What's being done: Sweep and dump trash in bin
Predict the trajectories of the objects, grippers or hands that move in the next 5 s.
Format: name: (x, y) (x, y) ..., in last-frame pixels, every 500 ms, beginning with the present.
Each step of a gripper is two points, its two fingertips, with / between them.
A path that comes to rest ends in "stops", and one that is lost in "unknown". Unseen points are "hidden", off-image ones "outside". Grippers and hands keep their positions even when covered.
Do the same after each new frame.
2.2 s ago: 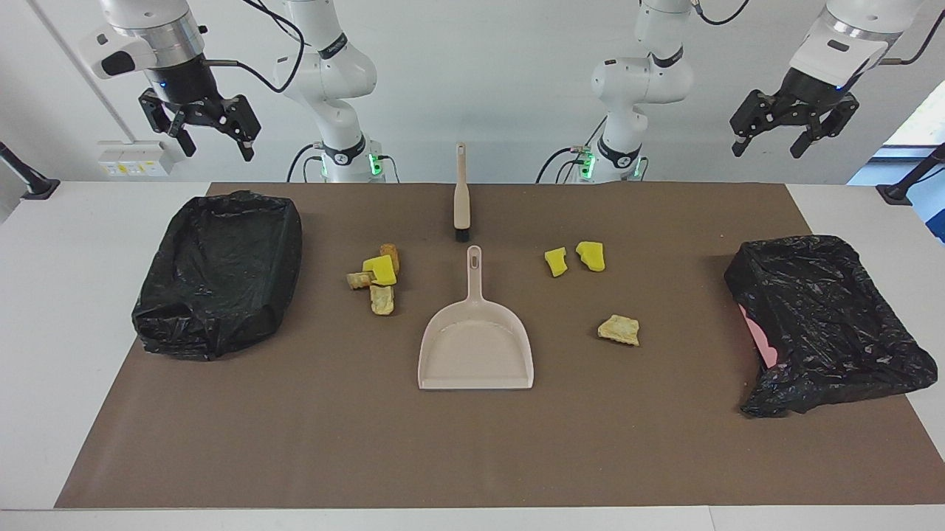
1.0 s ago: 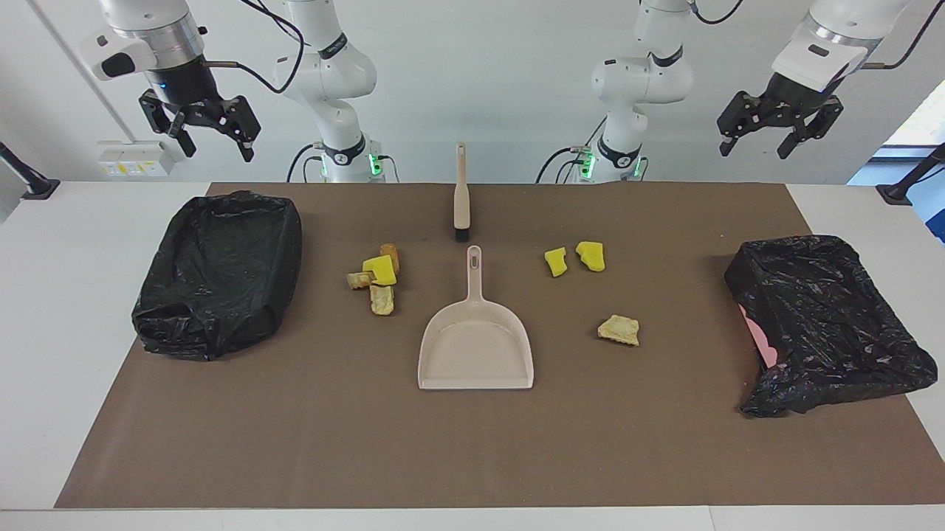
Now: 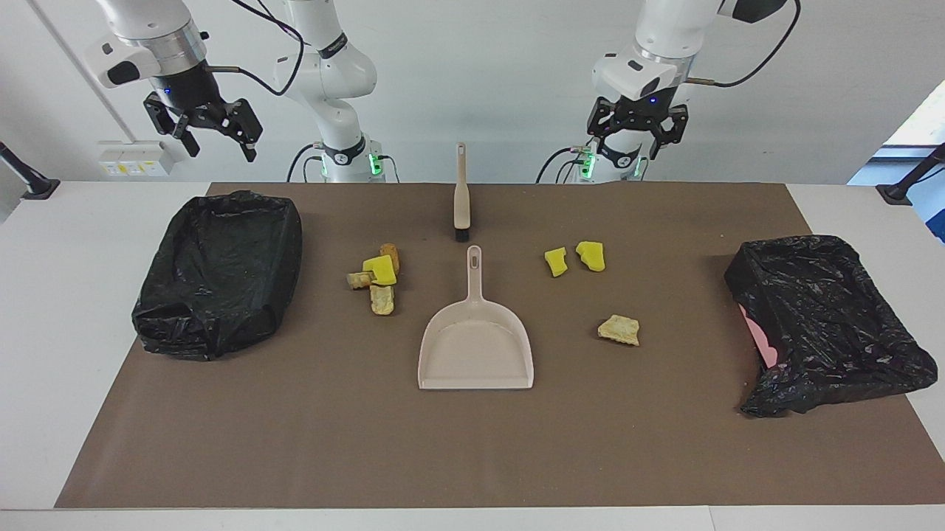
beige hand brush: (462, 198) (462, 198) (462, 198) (462, 198) (462, 198) (462, 198) (462, 198) (475, 207) (498, 224) (568, 273) (647, 324)
robot's left gripper: (600, 152)/(649, 156) (516, 158)/(559, 161) (475, 160)/(512, 165) (454, 165)/(488, 168) (451, 164)/(484, 168) (447, 170)/(478, 174) (449, 171)/(473, 173) (460, 177)/(469, 177) (490, 190)/(500, 190) (556, 234)/(567, 234) (632, 279)/(644, 279)
robot's right gripper: (198, 153)/(251, 158) (200, 153)/(252, 158) (201, 152)/(253, 157) (201, 152)/(253, 156) (202, 151)/(253, 156) (203, 151)/(254, 156) (203, 150)/(254, 155) (203, 150)/(254, 155) (207, 151)/(258, 156) (254, 182)/(305, 189) (356, 267)/(402, 274)

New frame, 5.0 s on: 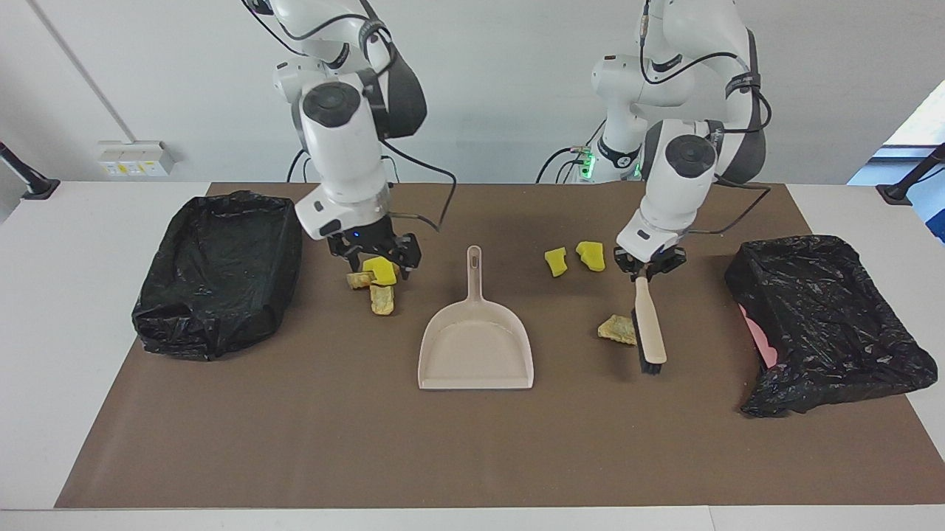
beige hand brush: (647, 324) (684, 339) (684, 341) (675, 337) (669, 334) (665, 333) (650, 329) (613, 316) (546, 287) (524, 265) (581, 254)
beige dustpan: (475, 338) (475, 338) (475, 338) (475, 338) (474, 339) (481, 331) (483, 292) (481, 260) (473, 259) stops
wedge-shaped bread piece: (619, 329) (619, 329) (619, 329) (619, 329) (619, 329) (619, 329) (614, 327) (586, 314) (514, 280) (462, 254) (460, 255)
robot's left gripper: (632, 279)/(644, 279) (685, 296)/(697, 297) (677, 297)/(689, 298) (671, 294)/(683, 297) (668, 290)/(679, 292) (666, 289)/(678, 292) (659, 288)/(671, 291) (629, 279)/(639, 283) (551, 248)/(560, 253) (526, 226)/(536, 229) (571, 218)/(582, 216)
robot's right gripper: (356, 267)/(402, 274) (443, 288)/(486, 289) (455, 288)/(495, 288) (458, 282)/(490, 282) (466, 283)/(479, 283) (444, 284)/(456, 278) (424, 270)/(431, 260) (427, 239)/(432, 230) (422, 238)/(426, 230) stops

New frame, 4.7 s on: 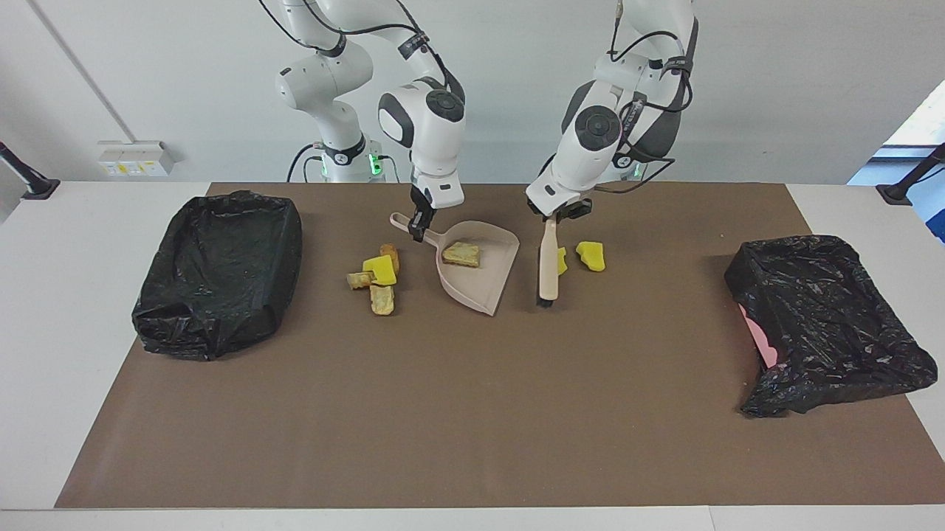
beige hand brush: (548, 261) (605, 249) (621, 231) (592, 235) (550, 240) (503, 242) (486, 254) (505, 268) (530, 274) (524, 243) (511, 220)
beige dustpan: (471, 261) (467, 263) (461, 264) (461, 264) (461, 264) (461, 264) (461, 264) (459, 265) (459, 267) (441, 254) (357, 232)
small yellow sponge piece: (555, 261) (555, 261) (555, 261) (548, 263) (516, 264) (477, 257) (470, 263) (471, 268) (474, 272) (456, 260) (375, 239)
yellow sponge piece: (591, 255) (591, 255) (591, 255) (578, 261) (537, 264) (488, 264) (465, 273) (464, 285) (466, 296) (446, 282) (357, 264)
wedge-shaped bread piece: (462, 254) (458, 257) (452, 258) (452, 258) (452, 258) (449, 255) (449, 255) (448, 256) (448, 258) (431, 243) (347, 220)
robot's left gripper: (545, 220)/(556, 221) (582, 213)/(593, 209) (592, 201)/(601, 196) (573, 212)/(582, 207) (534, 210)/(543, 209) (497, 211)/(507, 213) (482, 220)/(491, 222) (492, 241)/(503, 243) (522, 238)/(533, 238) (511, 213)/(521, 212) (498, 192)/(508, 191)
robot's right gripper: (419, 240)/(423, 232) (414, 243)/(419, 234) (407, 247)/(412, 239) (407, 247)/(412, 239) (407, 247)/(412, 239) (407, 248)/(411, 239) (407, 248)/(411, 239) (405, 249)/(409, 240) (405, 249)/(410, 240) (386, 230)/(393, 221) (296, 208)/(304, 199)

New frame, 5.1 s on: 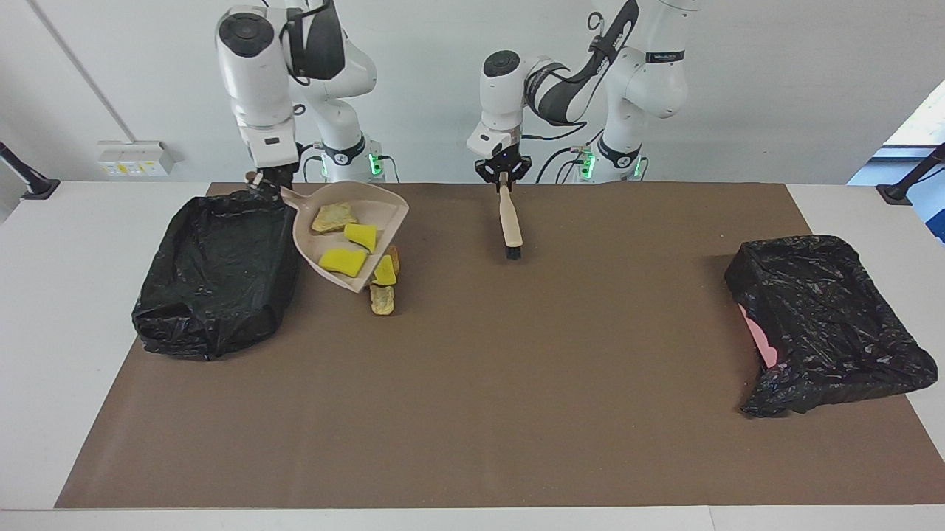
beige dustpan: (343, 229) (257, 212) (171, 195) (166, 196) (161, 196) (176, 190) (243, 201) (305, 231) (366, 266) (466, 326) (506, 342)
small yellow sponge piece: (362, 236) (284, 224) (206, 213) (242, 226) (246, 216) (240, 219) stops
yellow sponge piece: (343, 261) (263, 248) (184, 235) (195, 241) (212, 269) stops
wedge-shaped bread piece: (334, 217) (251, 202) (168, 188) (211, 214) (248, 243) (255, 249) stops
robot's left gripper: (497, 191)/(507, 190) (493, 191)/(502, 191) (494, 190)/(504, 189) (488, 189)/(520, 186) (509, 197)/(549, 199) (582, 204)/(631, 209) (686, 181)/(743, 186) (725, 170)/(782, 173) (738, 171)/(796, 177) (742, 161)/(800, 168) (739, 161)/(798, 168)
robot's right gripper: (279, 203)/(288, 193) (152, 175)/(162, 165) (90, 171)/(98, 161) (90, 183)/(93, 171) (83, 183)/(85, 171) (89, 169)/(94, 158) (168, 156)/(179, 147) (266, 170)/(282, 167) (353, 204)/(368, 203) (458, 262)/(473, 262) (508, 286)/(522, 286)

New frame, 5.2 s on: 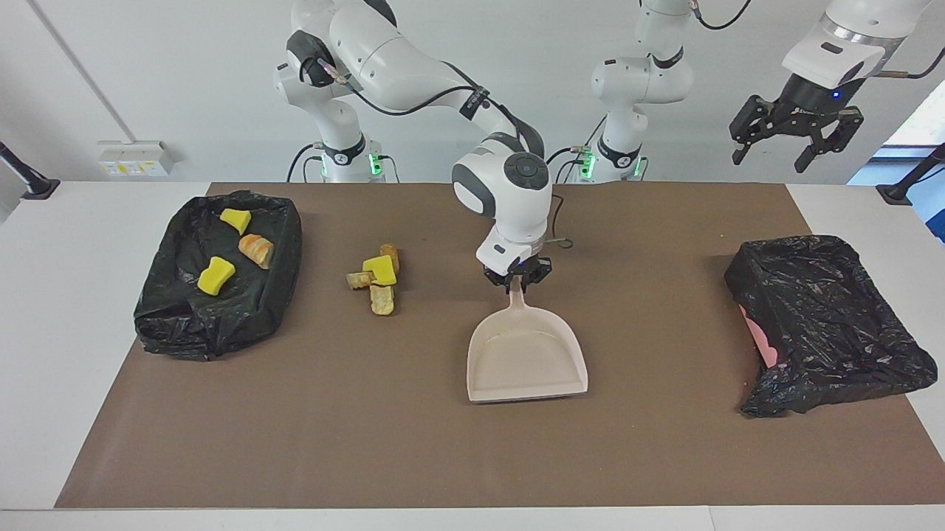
beige dustpan: (524, 350) (520, 358) (520, 358) (520, 358) (520, 358) (520, 358) (520, 358) (520, 358) (519, 358) (506, 361) (511, 345)
robot's left gripper: (739, 161)/(798, 168) (738, 161)/(796, 168) (730, 166)/(787, 174) (677, 211)/(733, 220) (577, 270)/(627, 279) (505, 290)/(548, 296) (491, 289)/(531, 293) (493, 294)/(528, 297) (496, 296)/(524, 298) (508, 299)/(522, 302) (541, 286)/(553, 293)
robot's right gripper: (508, 292)/(522, 291) (499, 298)/(524, 295) (461, 268)/(503, 267) (471, 189)/(510, 185) (473, 165)/(506, 161) (479, 170)/(511, 165) (484, 176)/(515, 172) (494, 182)/(510, 180) (493, 178)/(499, 177) (485, 172)/(488, 171) (485, 181)/(488, 181)

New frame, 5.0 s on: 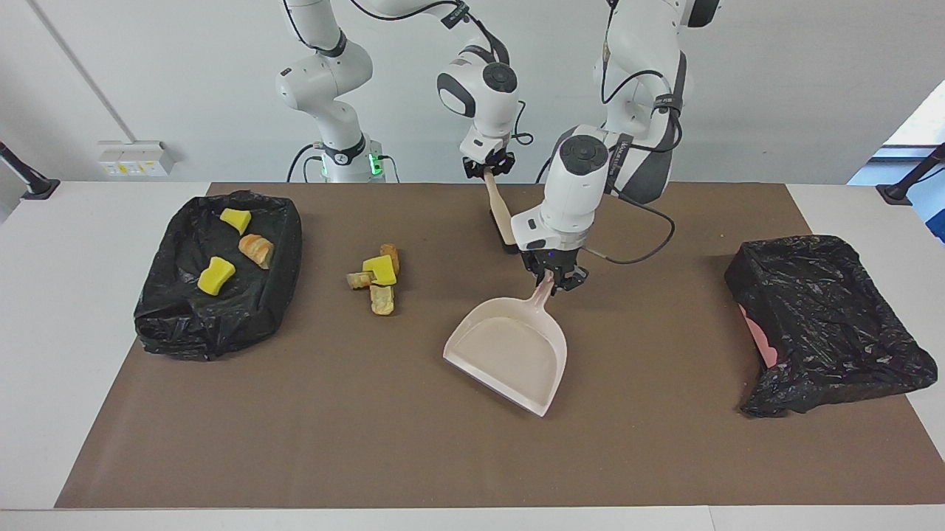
beige hand brush: (501, 211) (501, 211) (502, 211) (504, 210) (495, 199) (423, 209) (341, 232) (347, 261) (381, 264) (427, 258) (444, 249)
beige dustpan: (511, 345) (503, 321) (507, 313) (509, 309) (510, 307) (503, 296) (493, 283) (491, 281) (485, 276) stops
yellow sponge piece with dark backing: (380, 270) (380, 270) (380, 270) (380, 270) (380, 270) (380, 270) (380, 270) (380, 270) (408, 268) (459, 263) (480, 258)
brown bread crust piece: (388, 258) (388, 258) (388, 258) (388, 258) (388, 258) (388, 258) (388, 258) (389, 258) (406, 255) (440, 249) (458, 248)
small bread chunk: (359, 280) (359, 280) (359, 280) (359, 280) (359, 280) (359, 280) (360, 280) (364, 279) (395, 277) (445, 274) (467, 271)
pale oblong bread piece: (382, 299) (382, 299) (382, 299) (382, 299) (382, 299) (382, 299) (382, 299) (383, 299) (409, 301) (449, 302) (465, 301)
robot's left gripper: (541, 286)/(553, 293) (558, 285)/(564, 297) (561, 283)/(566, 294) (563, 280)/(568, 291) (564, 278)/(569, 289) (559, 274)/(564, 285) (545, 259)/(548, 270) stops
robot's right gripper: (485, 181)/(488, 181) (484, 182)/(496, 180) (486, 182)/(503, 180) (493, 181)/(504, 180) (490, 173)/(499, 172) (428, 145)/(439, 145) (334, 195)/(345, 195) (342, 222)/(352, 221) (365, 231)/(375, 229) (424, 230)/(433, 227) (418, 203)/(428, 199)

